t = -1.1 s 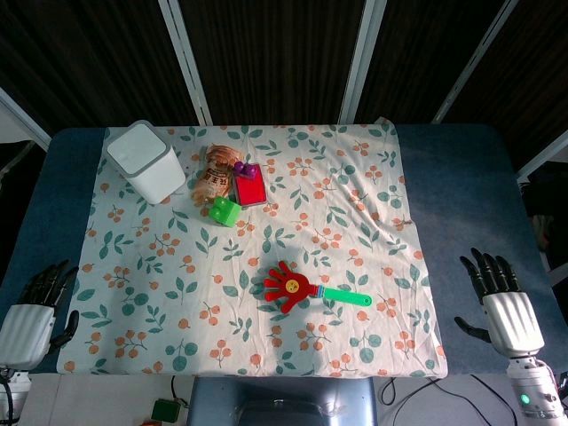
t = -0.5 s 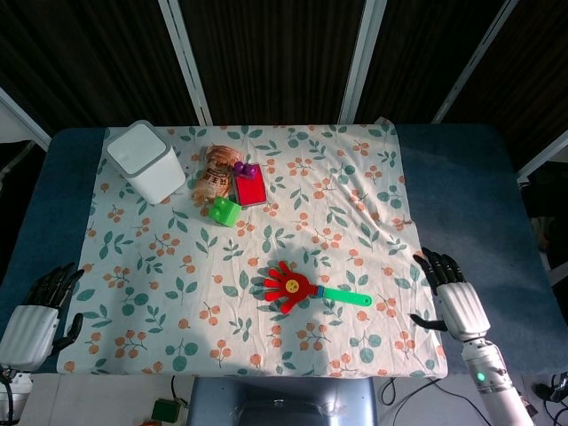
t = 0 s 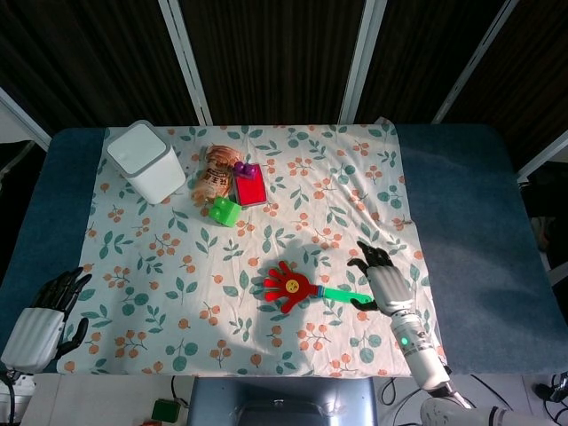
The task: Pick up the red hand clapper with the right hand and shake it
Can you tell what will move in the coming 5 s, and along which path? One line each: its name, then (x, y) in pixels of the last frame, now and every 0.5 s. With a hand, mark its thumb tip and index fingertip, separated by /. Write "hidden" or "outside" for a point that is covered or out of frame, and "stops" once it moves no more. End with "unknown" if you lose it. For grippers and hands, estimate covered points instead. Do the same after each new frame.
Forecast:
red hand clapper with green handle: (309, 290) (309, 290) (309, 290) (309, 290) (309, 290) (307, 288) (305, 286) (303, 282) (293, 275) (290, 265) (293, 265)
right robot hand: (351, 300)/(348, 264) (331, 306)/(328, 280) (331, 307)/(330, 285) (332, 304)/(331, 286) (332, 302)/(330, 286) (332, 299)/(331, 284) (330, 296)/(329, 282) (326, 293)/(326, 279) (316, 288)/(317, 275) (316, 282)/(316, 267) (320, 280)/(320, 264)

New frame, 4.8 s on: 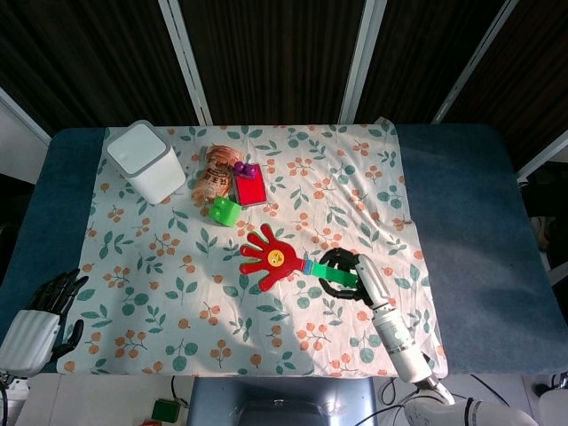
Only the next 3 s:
red hand clapper with green handle: (294, 264) (292, 267) (307, 253) (284, 271) (281, 276) (288, 279) (288, 279)
right robot hand: (320, 280)/(320, 264) (319, 281)/(320, 265) (333, 276)/(335, 258) (312, 283)/(311, 269) (307, 285)/(305, 266) (330, 291)/(324, 244) (384, 292)/(375, 237)

